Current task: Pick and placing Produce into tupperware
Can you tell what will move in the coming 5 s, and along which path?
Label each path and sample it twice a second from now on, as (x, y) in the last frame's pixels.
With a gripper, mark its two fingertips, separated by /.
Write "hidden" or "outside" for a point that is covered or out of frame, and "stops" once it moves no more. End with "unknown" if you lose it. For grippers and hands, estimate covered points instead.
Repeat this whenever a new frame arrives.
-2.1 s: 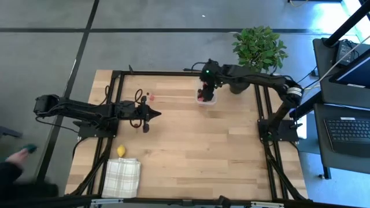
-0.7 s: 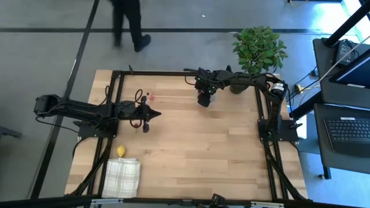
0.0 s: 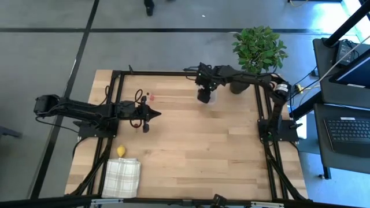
robot's left gripper: (161, 113)/(161, 113) (161, 113)/(161, 113) (161, 110)/(161, 110) (160, 107)/(161, 112) (160, 108)/(161, 113) (152, 113)/(153, 118) (145, 116)/(147, 121) (145, 117)/(147, 121) (147, 118)/(148, 123) stops
robot's right gripper: (203, 93)/(205, 88) (197, 90)/(198, 84) (202, 106)/(202, 100) (203, 110)/(204, 104) stops

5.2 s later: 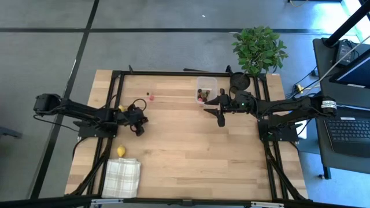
small dark berry: hidden (155, 116) (162, 109) (176, 112) (183, 111) (185, 112) stops
robot's left gripper: (147, 120)/(148, 121) (156, 115)/(157, 117) (164, 108)/(164, 110) (177, 111)/(177, 113) (185, 110)/(185, 112) (186, 111)/(186, 113) stops
robot's right gripper: (204, 110)/(204, 104) (204, 105)/(205, 101) (203, 105)/(203, 102) (190, 110)/(191, 107) (186, 113)/(187, 109) (186, 113)/(187, 109) (186, 114)/(186, 110) (186, 115)/(186, 110) (186, 115)/(186, 111) (186, 115)/(186, 112) (186, 116)/(186, 114)

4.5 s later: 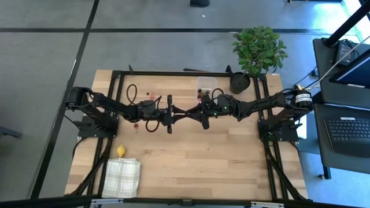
small dark berry: (187, 114) (187, 114) (187, 114) (187, 114) (187, 114) (188, 114) (188, 114) (188, 113) (189, 108) (194, 101) (199, 95)
robot's left gripper: (188, 113)/(188, 115) (188, 113)/(188, 115) (188, 113)/(188, 115) (188, 113)/(188, 115) (188, 113)/(188, 115) (190, 113)/(190, 115) (190, 112)/(190, 115) (190, 111)/(190, 117) (190, 106)/(190, 113) (188, 99)/(189, 106) (187, 100)/(188, 107)
robot's right gripper: (186, 115)/(186, 112) (186, 116)/(186, 114) (186, 116)/(186, 114) (186, 116)/(186, 113) (186, 116)/(186, 113) (186, 116)/(186, 113) (186, 116)/(186, 114) (186, 116)/(186, 114) (186, 114)/(186, 112) (191, 104)/(191, 102) (198, 93)/(199, 92)

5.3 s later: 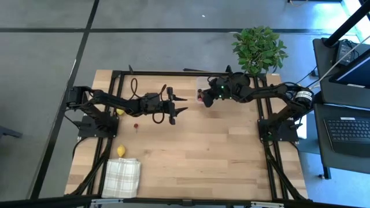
robot's left gripper: (187, 100)/(188, 107) (187, 101)/(187, 108) (187, 101)/(187, 108) (176, 100)/(178, 106) (173, 104)/(175, 110) (162, 100)/(165, 105) (152, 91)/(156, 94) (152, 92)/(156, 95) (149, 98)/(154, 101) stops
robot's right gripper: (202, 92)/(203, 91) (202, 92)/(203, 91) (198, 90)/(201, 87) (191, 107)/(191, 102) (196, 120)/(196, 116) (196, 117)/(197, 113) stops

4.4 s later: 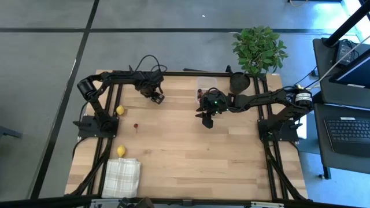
robot's left gripper: (150, 96)/(155, 99) (151, 96)/(155, 99) (151, 96)/(156, 99) (152, 97)/(155, 98) (154, 97)/(156, 99) (171, 108)/(171, 111) (179, 114)/(179, 117) (182, 111)/(181, 115) (181, 107)/(181, 111) (183, 105)/(183, 109) (184, 106)/(184, 110)
robot's right gripper: (196, 116)/(196, 111) (196, 116)/(196, 111) (196, 116)/(196, 111) (196, 116)/(196, 111) (195, 116)/(196, 111) (190, 112)/(192, 108) (190, 112)/(191, 107) (189, 115)/(191, 108) (186, 113)/(188, 105) (185, 112)/(186, 105) (184, 111)/(185, 104)

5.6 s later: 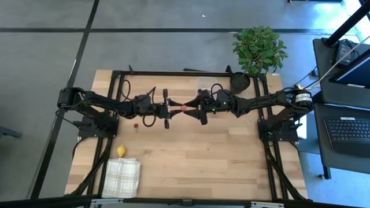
robot's left gripper: (185, 105)/(185, 109) (187, 106)/(187, 110) (190, 104)/(190, 108) (190, 102)/(190, 106) (190, 99)/(190, 103) (190, 104)/(191, 107) stops

